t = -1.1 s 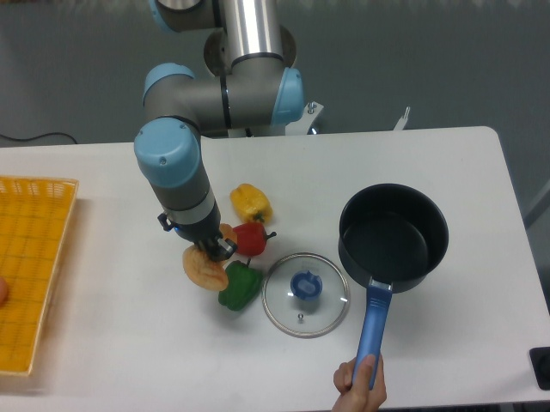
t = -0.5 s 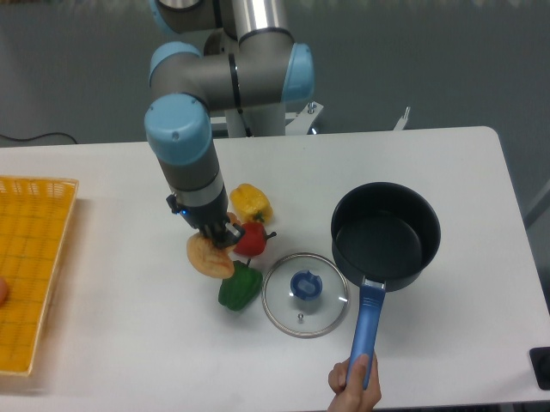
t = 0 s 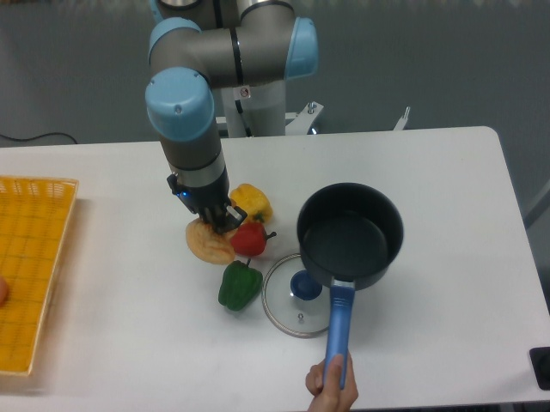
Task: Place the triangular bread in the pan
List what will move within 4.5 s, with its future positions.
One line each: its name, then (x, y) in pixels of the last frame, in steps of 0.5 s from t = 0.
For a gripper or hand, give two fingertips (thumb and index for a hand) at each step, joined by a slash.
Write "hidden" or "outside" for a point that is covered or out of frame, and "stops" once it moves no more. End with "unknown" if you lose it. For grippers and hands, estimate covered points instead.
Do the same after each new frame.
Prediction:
triangular bread: (212, 237) (241, 224) (270, 211) (296, 205) (311, 226) (312, 242) (307, 246) (300, 248) (293, 248) (286, 247)
black pan with blue handle: (349, 249) (328, 250) (308, 251) (294, 252) (301, 251) (301, 251) (302, 252) stops
human hand: (338, 355)/(349, 353) (322, 355)/(333, 351) (306, 354)/(317, 350) (295, 354)/(306, 348) (300, 354)/(310, 348) stops
gripper: (221, 231)/(217, 229) (219, 209)/(215, 207) (248, 186)/(243, 184) (310, 194)/(305, 193) (318, 215)/(313, 213) (319, 232)/(313, 230) (315, 237)/(307, 234) (311, 236)/(303, 233) (308, 235)/(296, 229) (327, 238)/(281, 218)

